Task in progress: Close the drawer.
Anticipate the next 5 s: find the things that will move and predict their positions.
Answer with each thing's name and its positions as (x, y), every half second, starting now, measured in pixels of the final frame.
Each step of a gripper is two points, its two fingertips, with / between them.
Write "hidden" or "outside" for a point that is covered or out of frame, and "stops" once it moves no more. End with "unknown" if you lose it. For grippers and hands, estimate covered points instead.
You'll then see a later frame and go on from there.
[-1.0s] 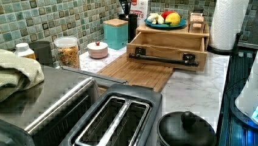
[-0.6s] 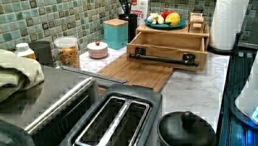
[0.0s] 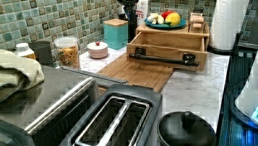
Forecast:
wooden drawer with black handle: (168, 50) (168, 50) (168, 50) (168, 50) (168, 50) (168, 50) (169, 47) (170, 43) (172, 39) stops
black robot gripper: (130, 23)/(132, 22) (132, 28)/(134, 27) (132, 36)/(134, 35) (141, 56)/(142, 55) (150, 70)/(152, 69) (155, 72)/(157, 70) (157, 62)/(158, 61) (159, 56)/(161, 55) (162, 49)/(163, 48) stops

